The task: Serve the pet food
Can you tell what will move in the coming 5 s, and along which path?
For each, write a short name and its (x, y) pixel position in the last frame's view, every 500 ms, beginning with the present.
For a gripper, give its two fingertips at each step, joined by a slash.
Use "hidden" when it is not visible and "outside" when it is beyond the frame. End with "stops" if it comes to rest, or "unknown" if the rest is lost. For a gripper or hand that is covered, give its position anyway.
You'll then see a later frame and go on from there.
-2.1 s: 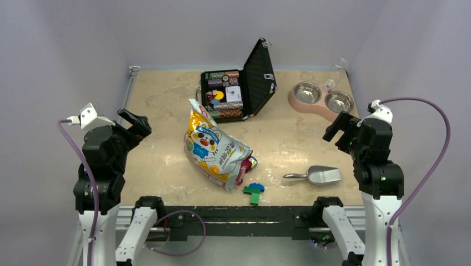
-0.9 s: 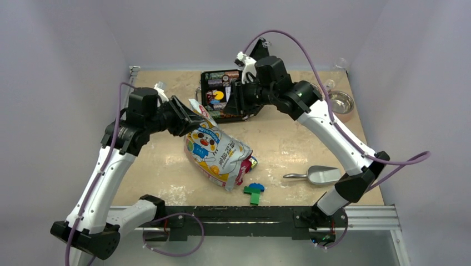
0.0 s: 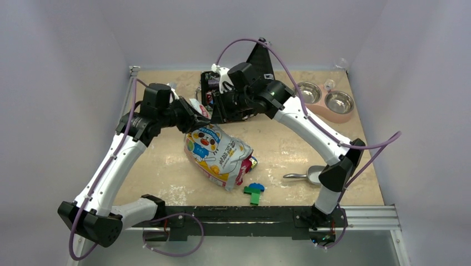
colorful pet food bag: (217, 149) (218, 150) (219, 151) (218, 151) (214, 152) (213, 153) (211, 153) (209, 153) (201, 153) (198, 152) (203, 154)
robot's left gripper: (210, 122)/(210, 122) (211, 122)/(211, 122) (211, 123)/(211, 122) (206, 126)/(206, 126) (197, 133)/(197, 133) (196, 132)/(196, 132) (199, 137)/(201, 135) (201, 135)/(201, 135) (174, 131)/(174, 131) (174, 131)/(174, 131) (190, 138)/(192, 137)
robot's right gripper: (211, 122)/(214, 121) (214, 121)/(214, 121) (213, 123)/(213, 123) (212, 124)/(212, 124) (211, 122)/(211, 122) (207, 132)/(208, 131) (205, 134)/(205, 134) (205, 133)/(206, 133) (221, 119)/(221, 119) (224, 128)/(224, 128) (220, 133)/(220, 133)

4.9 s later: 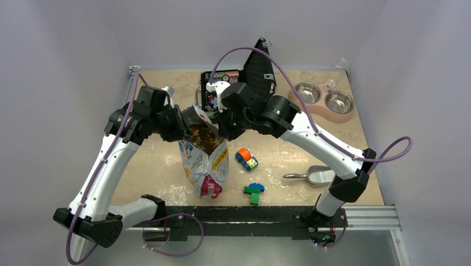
colorful pet food bag: (204, 153) (201, 157) (196, 156) (206, 157) (206, 157) (205, 157) (194, 159) (190, 164) stops
metal scoop: (317, 176) (317, 176) (317, 176) (317, 176) (317, 176) (317, 176) (317, 176) (317, 176) (317, 176) (317, 169) (316, 157)
robot's left gripper: (189, 136)/(193, 135) (174, 145)/(174, 145) (175, 143)/(175, 143) (204, 136)/(204, 136) (204, 139)/(204, 139) (196, 141)/(200, 140) (157, 131)/(157, 131) (194, 141)/(194, 141) (207, 141)/(207, 141) (203, 143)/(203, 143) (202, 145)/(202, 145)
robot's right gripper: (220, 133)/(220, 133) (231, 125)/(231, 124) (220, 132)/(220, 132) (243, 141)/(247, 140) (229, 137)/(233, 135) (224, 142)/(224, 142) (195, 133)/(195, 133) (228, 154)/(237, 153) (266, 161)/(285, 170) (282, 169)/(290, 187) (290, 173)/(291, 176)

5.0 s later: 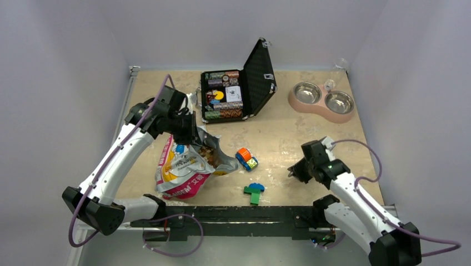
metal scoop: (316, 157) (243, 148) (252, 143) (278, 138) (265, 138) (265, 138) (265, 138) (265, 138) (266, 137) (273, 132) (261, 157)
robot's right gripper: (290, 171)/(292, 173) (255, 184)/(259, 183) (263, 182)/(267, 180) (277, 166)/(280, 166) (263, 167)/(275, 167) (260, 158)/(266, 163) (261, 158)/(265, 163) (265, 156)/(267, 162) (265, 155)/(267, 160) (274, 144)/(276, 146) (276, 177)/(280, 176)

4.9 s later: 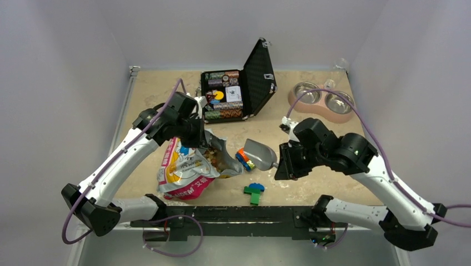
colorful pet food bag: (195, 165) (199, 165) (206, 165) (207, 166) (203, 165) (200, 165) (199, 166) (196, 166) stops
metal scoop: (264, 157) (241, 161) (229, 151) (227, 150) (217, 147) (218, 152) (217, 153) (215, 150) (217, 150) (221, 150) (236, 152)
robot's left gripper: (208, 147)/(208, 147) (213, 148)/(213, 148) (222, 148)/(222, 148) (224, 150)/(224, 150) (218, 145)/(218, 145) (202, 147)/(202, 147) (200, 146)/(200, 146) (195, 145)/(195, 145) (193, 145)/(193, 145) stops
robot's right gripper: (277, 176)/(281, 175) (257, 176)/(261, 174) (246, 162)/(250, 160) (244, 164)/(248, 163) (220, 158)/(222, 158) (233, 163)/(234, 163) (238, 166)/(239, 167) (235, 164)/(236, 165) (234, 163)/(235, 164) (242, 164)/(243, 165) (255, 172)/(256, 173)

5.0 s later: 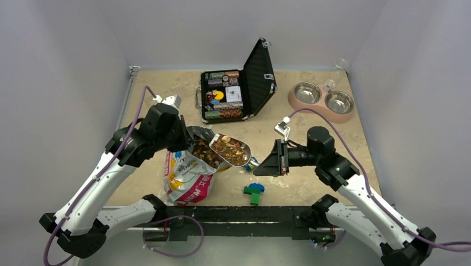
metal scoop: (235, 154) (265, 129) (293, 113) (308, 103) (313, 98) (314, 97) (314, 97) stops
robot's left gripper: (194, 142)/(194, 142) (187, 143)/(187, 143) (181, 146)/(181, 146) (184, 146)/(184, 146) (185, 145)/(185, 145) (188, 143)/(188, 143) stops
robot's right gripper: (254, 172)/(255, 173) (272, 152)/(272, 154) (292, 131)/(293, 134) (307, 119)/(307, 122) (313, 106)/(313, 110) (310, 103)/(311, 106) (310, 97)/(311, 101) (310, 92)/(310, 96) stops

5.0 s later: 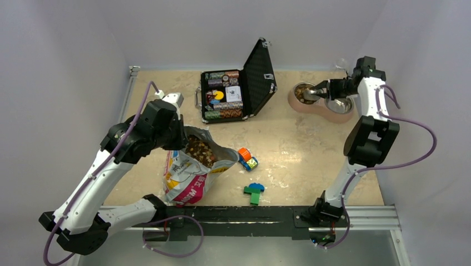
colorful pet food bag: (196, 165) (196, 165) (195, 165) (196, 165) (201, 167) (204, 168) (204, 170) (205, 171) (202, 169) stops
metal scoop: (314, 93) (315, 96) (316, 99) (306, 111) (282, 143) (259, 152) (232, 151) (219, 155) (216, 153) stops
robot's left gripper: (188, 141)/(188, 141) (187, 141)/(187, 141) (185, 142)/(185, 142) (187, 143)/(187, 143) (202, 147)/(202, 147) (210, 150)/(210, 150) (213, 154)/(213, 154) (215, 154)/(215, 154) (206, 150)/(206, 150) (197, 148)/(197, 148) (194, 148)/(194, 148)
robot's right gripper: (311, 90)/(311, 94) (311, 93)/(311, 97) (310, 97)/(310, 101) (307, 110)/(307, 113) (281, 174)/(284, 176) (278, 178)/(281, 177) (246, 167)/(250, 166) (235, 167)/(239, 165) (225, 162)/(227, 163) (241, 168)/(242, 169) (237, 169)/(238, 170)

